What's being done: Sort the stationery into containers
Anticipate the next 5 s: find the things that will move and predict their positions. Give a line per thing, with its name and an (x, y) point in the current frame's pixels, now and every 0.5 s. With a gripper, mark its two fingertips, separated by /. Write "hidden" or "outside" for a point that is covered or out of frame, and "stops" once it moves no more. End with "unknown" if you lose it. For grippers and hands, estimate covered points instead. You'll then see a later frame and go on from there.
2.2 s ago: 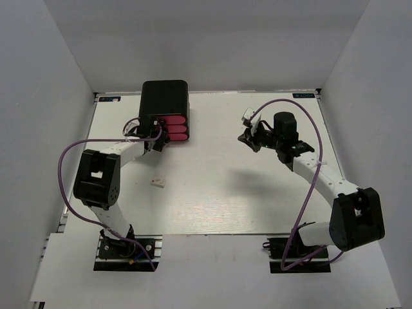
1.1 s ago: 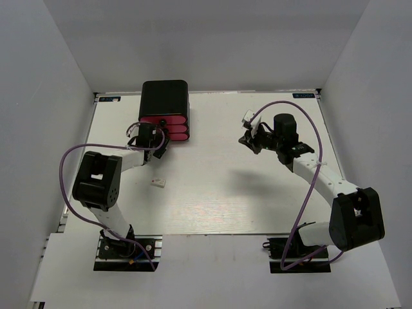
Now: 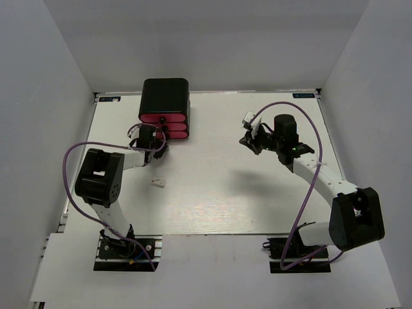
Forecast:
robot's left gripper: (166, 147)/(167, 146) (160, 147)/(167, 141) (159, 142)/(169, 137) (162, 141)/(171, 137) (164, 141)/(168, 140) (160, 141)/(170, 137) (161, 133)/(171, 130) (163, 132)/(171, 130) (161, 135)/(172, 132) (164, 135)/(169, 133) (164, 137)/(167, 136)

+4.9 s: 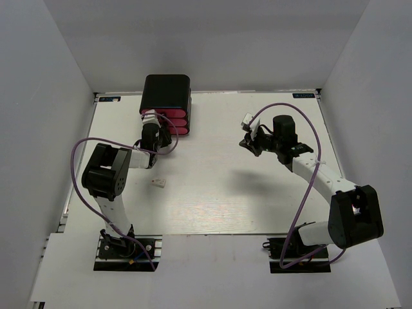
robot's left gripper: (164, 135)/(169, 134) (162, 143)/(165, 142) (161, 134)/(172, 131) (164, 135)/(172, 133) (165, 134)/(170, 133) (164, 139)/(170, 138) (158, 141)/(171, 138) (142, 148)/(157, 143) (119, 168)/(133, 156) (116, 179)/(129, 166) (117, 180)/(130, 167)
robot's right gripper: (240, 143)/(240, 143) (240, 143)/(240, 143) (240, 145)/(240, 145) (240, 145)/(240, 145) (241, 146)/(241, 146) (241, 146)/(241, 146) (234, 168)/(237, 149) (205, 181)/(203, 171) (166, 188)/(167, 181) (159, 186)/(162, 176) (161, 186)/(163, 170)

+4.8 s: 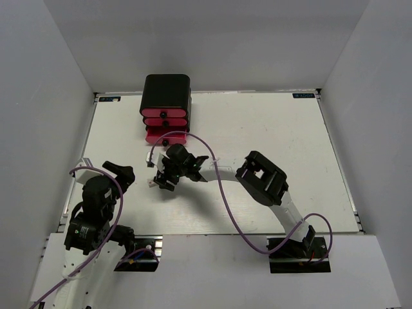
small white eraser: (154, 182) (154, 182) (157, 171) (167, 141) (176, 130) (176, 133) (176, 135) (176, 135) (176, 135) (177, 133) hidden
robot's left gripper: (116, 180)/(130, 167) (117, 180)/(130, 167) (119, 179)/(132, 166) (125, 177)/(137, 165) (127, 175)/(139, 163) (129, 174)/(141, 163) (146, 172)/(149, 169) (160, 166)/(160, 166) (167, 145)/(168, 144) (167, 147)/(169, 144) (168, 143)/(171, 137)
robot's right gripper: (160, 186)/(163, 172) (159, 186)/(157, 173) (163, 186)/(163, 181) (176, 136)/(178, 130) (179, 129)/(180, 123) (181, 133)/(181, 126) (183, 136)/(183, 130) (206, 132)/(206, 132) (226, 139)/(226, 139) (230, 138)/(230, 138) (233, 139)/(233, 139)

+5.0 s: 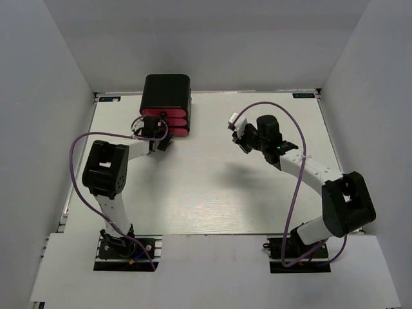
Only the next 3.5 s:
robot's left gripper: (168, 143)/(171, 137) (168, 142)/(173, 133) (172, 142)/(173, 139) (174, 141)/(177, 132) (176, 140)/(177, 136) (171, 145)/(173, 138) (166, 144)/(170, 135) (160, 163)/(167, 152)
robot's right gripper: (233, 139)/(233, 139) (235, 140)/(235, 140) (236, 142)/(236, 142) (236, 142)/(236, 142) (237, 142)/(237, 142) (237, 143)/(237, 143) (238, 143)/(238, 143) (234, 155)/(244, 141)

